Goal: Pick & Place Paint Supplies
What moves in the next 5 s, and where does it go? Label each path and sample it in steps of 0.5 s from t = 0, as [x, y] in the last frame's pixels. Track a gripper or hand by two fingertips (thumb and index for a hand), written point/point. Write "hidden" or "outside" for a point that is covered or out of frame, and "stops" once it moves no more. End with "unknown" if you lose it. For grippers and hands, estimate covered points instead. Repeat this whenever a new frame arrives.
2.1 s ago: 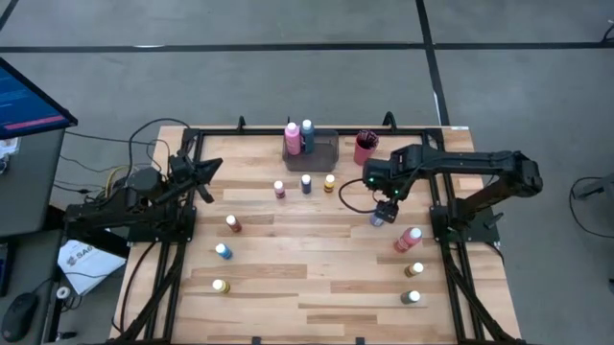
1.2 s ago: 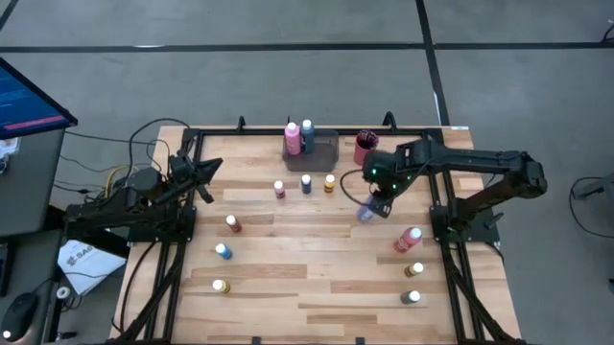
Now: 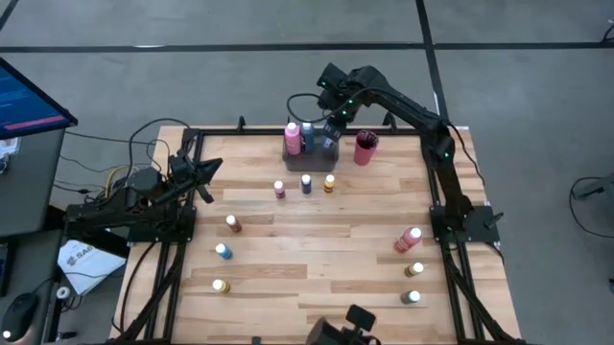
operator's hand: outside [359, 340]/[361, 332] [353, 335]/[354, 323] [348, 333]/[348, 320] [353, 336]/[356, 324] outside outside outside outside outside outside
robot's right gripper: [333, 128]/[337, 123] [326, 135]/[329, 129] [320, 131]/[324, 124] [311, 128]/[316, 118] [319, 120]/[326, 110] [359, 163]/[368, 155] [407, 216]/[421, 209] [409, 231]/[423, 222] [411, 238]/[423, 227] [412, 236]/[420, 230] [414, 236]/[420, 232]

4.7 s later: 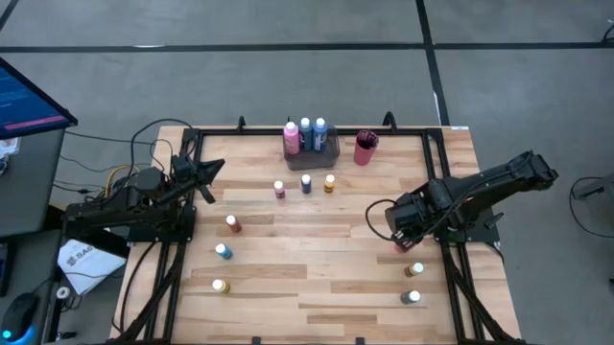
large red paint bottle: [408, 241] [397, 226] [380, 201] [343, 150] [331, 140] stops
robot's right gripper: [413, 236]/[420, 231] [413, 235]/[418, 231] [391, 196]/[397, 193] [358, 144]/[364, 141] [339, 133]/[344, 129] [335, 135]/[339, 131] [329, 129]/[335, 124] [329, 125]/[335, 119] [339, 152]/[340, 151] [377, 212]/[379, 210] [413, 261]/[430, 254]

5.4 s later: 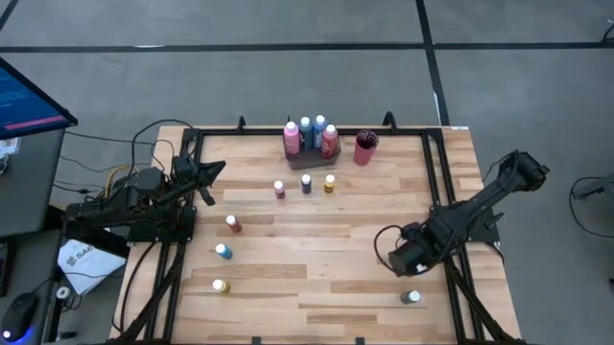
small brown paint bottle: [413, 269] [413, 269] [390, 233] [366, 197] [343, 172] [320, 165] [296, 157] [291, 156] stops
robot's right gripper: [412, 269]/[427, 264] [412, 272]/[425, 267] [414, 271]/[421, 269] [383, 226]/[389, 223] [341, 160]/[347, 157] [304, 147]/[308, 144] [299, 157]/[304, 154] [296, 155]/[302, 151] [285, 147]/[290, 144] [285, 150]/[291, 147] [284, 154]/[292, 149]

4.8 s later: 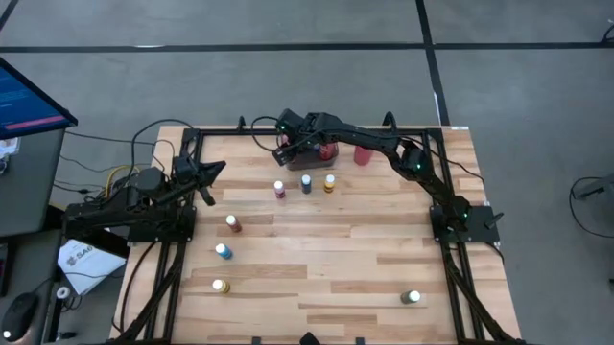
robot's right gripper: [285, 154]/[292, 150] [287, 152]/[290, 149] [289, 150]/[290, 150] [299, 154]/[300, 154] [299, 158]/[299, 158] [300, 150]/[300, 150] [330, 166]/[332, 164] [365, 238]/[374, 229] [414, 286]/[429, 280] [414, 299]/[429, 294] [410, 301]/[423, 297]

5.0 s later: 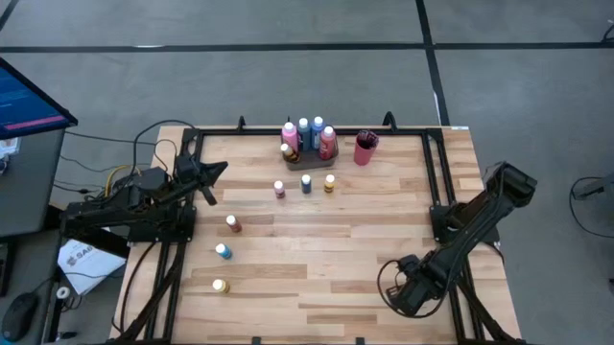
small dark green paint bottle: hidden hidden hidden [342, 222] [331, 206] [319, 190] [315, 184] stops
small yellow paint bottle: [329, 184] [329, 184] [329, 184] [329, 184] [329, 184] [329, 184] [329, 184] [329, 184] [329, 184] [319, 170] [306, 150]
robot's right gripper: [410, 301]/[423, 297] [410, 300]/[418, 297] [382, 271]/[388, 267] [338, 191]/[343, 188] [326, 149]/[327, 149] [338, 167]/[341, 165] [327, 179]/[337, 171] [329, 182]/[337, 175] [330, 184]/[334, 180] [321, 172]/[326, 168] [310, 147]/[315, 144]

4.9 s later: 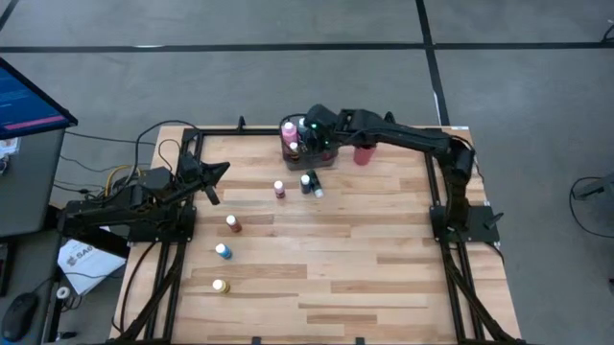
small yellow paint bottle: [307, 149] [300, 156] [298, 159] [296, 162] stops
robot's right gripper: [311, 145]/[316, 141] [300, 150]/[305, 147] [299, 156]/[304, 152] [297, 164]/[302, 160] [292, 165]/[299, 159] [289, 165]/[297, 158] [304, 166]/[312, 158] [326, 200]/[337, 190] [318, 200]/[329, 193] [316, 195]/[327, 188] [314, 196]/[325, 189]

